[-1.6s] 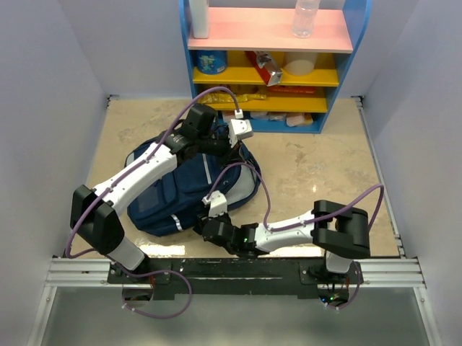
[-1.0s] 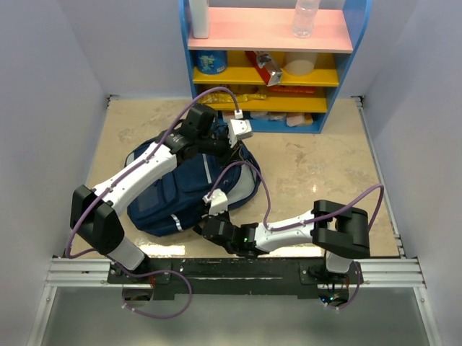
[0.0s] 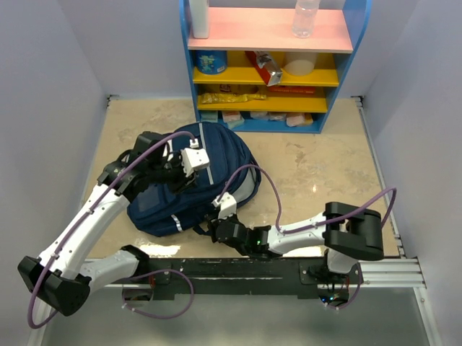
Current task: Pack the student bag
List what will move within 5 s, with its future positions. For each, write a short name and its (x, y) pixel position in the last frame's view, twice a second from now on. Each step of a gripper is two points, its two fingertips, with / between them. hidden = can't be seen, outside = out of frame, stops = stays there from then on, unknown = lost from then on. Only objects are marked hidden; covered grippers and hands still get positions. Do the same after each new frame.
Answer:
left gripper: (189, 191)/(195, 183) (187, 192)/(192, 184) (184, 194)/(190, 187) (181, 204)/(187, 197) stops
right gripper: (207, 223)/(211, 216) (205, 222)/(209, 216) (204, 221)/(208, 216) (213, 217)/(217, 212) (216, 221)/(220, 216) (210, 227)/(215, 222) (204, 226)/(209, 220) (205, 223)/(210, 218) (213, 219)/(217, 215) (214, 218)/(219, 214) (206, 222)/(211, 217)

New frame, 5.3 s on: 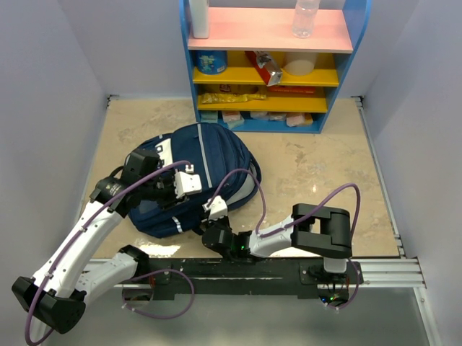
left gripper: (180, 206)/(186, 199) (180, 208)/(186, 201) (180, 212)/(187, 204) (185, 214)/(191, 207) (189, 216)/(194, 209) (189, 216)/(194, 208) (190, 215)/(194, 202) (205, 222)/(211, 183) (215, 216)/(215, 169) (217, 216)/(214, 171) (215, 220)/(215, 178)
right gripper: (201, 224)/(206, 218) (212, 219)/(217, 214) (217, 217)/(222, 212) (219, 219)/(222, 213) (224, 216)/(226, 211) (238, 203)/(239, 200) (246, 194)/(248, 192) (248, 192)/(249, 190) stops

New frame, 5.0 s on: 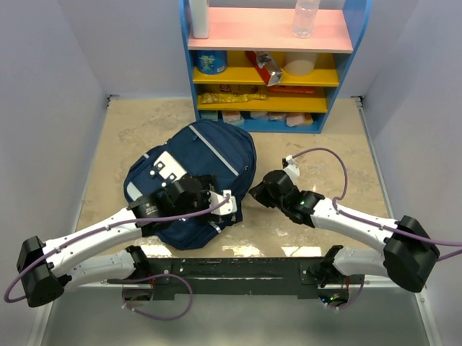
navy blue backpack: (191, 183) (193, 183) (192, 183) (191, 183) (191, 183) (190, 183) (190, 182) (193, 184) (200, 184) (201, 183) (205, 185)
left gripper: (215, 220)/(215, 177) (213, 226)/(220, 186) (214, 229)/(222, 188) (222, 223)/(229, 185) (246, 198)/(242, 172) (255, 180)/(249, 165) (250, 175)/(247, 167) (242, 188)/(242, 180) (238, 202)/(238, 193) (239, 202)/(239, 193) (239, 203)/(242, 193)
right gripper: (249, 192)/(250, 190) (256, 181)/(257, 178) (257, 167)/(257, 164) (257, 156)/(257, 153) (260, 156)/(260, 153) (262, 157)/(263, 154) (263, 158)/(263, 154) (265, 163)/(266, 160) (272, 177)/(273, 174) (275, 185)/(275, 182) (277, 184)/(278, 181)

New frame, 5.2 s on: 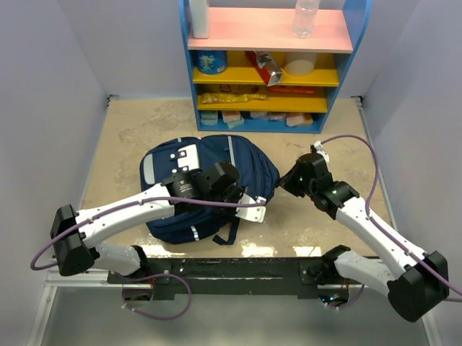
navy blue backpack: (206, 187) (209, 187) (210, 185) (213, 186) (216, 187) (215, 187) (214, 186) (205, 181) (195, 173) (189, 170) (183, 168)
left gripper: (239, 205)/(244, 193) (238, 207)/(245, 197) (238, 205)/(245, 192) (270, 203)/(278, 190) (286, 202)/(292, 191) (284, 203)/(290, 192) (281, 203)/(286, 192) (264, 200)/(268, 190) (248, 195)/(250, 187) (230, 195)/(233, 187) (216, 195)/(218, 187)
right gripper: (279, 183)/(279, 180) (284, 180)/(284, 177) (287, 179)/(287, 176) (289, 182)/(290, 180) (291, 187)/(291, 184) (289, 187)/(290, 184) (287, 184)/(287, 181) (285, 190)/(285, 186) (282, 200)/(279, 194) (262, 212)/(254, 200) (244, 221)/(232, 203)

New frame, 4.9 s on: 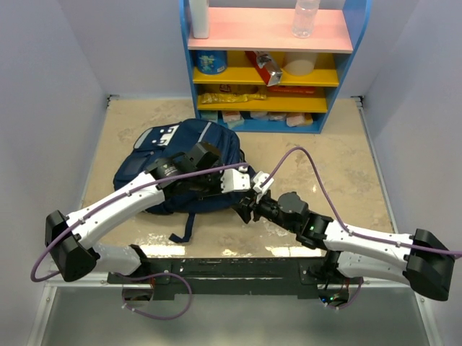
left gripper: (217, 195)/(219, 187) (212, 195)/(214, 186) (211, 195)/(213, 187) (213, 188)/(215, 180) (215, 188)/(217, 180) (216, 189)/(217, 180) (214, 193)/(216, 184) (212, 197)/(214, 188) (212, 201)/(214, 193) (213, 208)/(216, 199) (217, 212)/(221, 201)
right gripper: (245, 223)/(233, 205) (239, 215)/(228, 197) (234, 216)/(226, 198) (233, 209)/(244, 199) (231, 206)/(242, 195) (232, 212)/(234, 190) (232, 207)/(234, 194) (231, 203)/(234, 198) (236, 205)/(238, 201) (243, 208)/(244, 203) (252, 189)/(253, 186)

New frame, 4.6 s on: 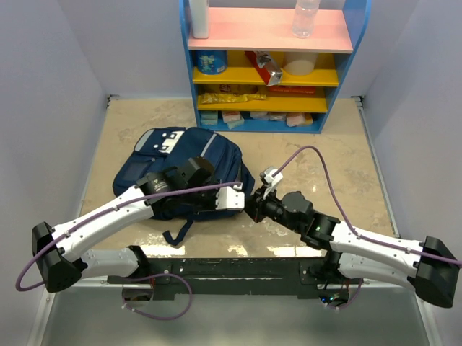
left gripper: (214, 209)/(217, 200) (217, 212)/(223, 201) (219, 216)/(226, 199) (216, 219)/(224, 182) (217, 214)/(222, 166) (226, 189)/(220, 146) (232, 176)/(219, 135) (227, 182)/(214, 140) (224, 221)/(231, 170) (221, 232)/(227, 186) (219, 225)/(221, 206)
right gripper: (244, 208)/(245, 204) (254, 185)/(255, 181) (258, 177)/(258, 173) (245, 209)/(247, 201) (236, 228)/(239, 218) (232, 228)/(235, 218) (229, 226)/(233, 218) (236, 221)/(238, 217) (238, 227)/(240, 222) (246, 220)/(248, 215) (249, 216)/(250, 213)

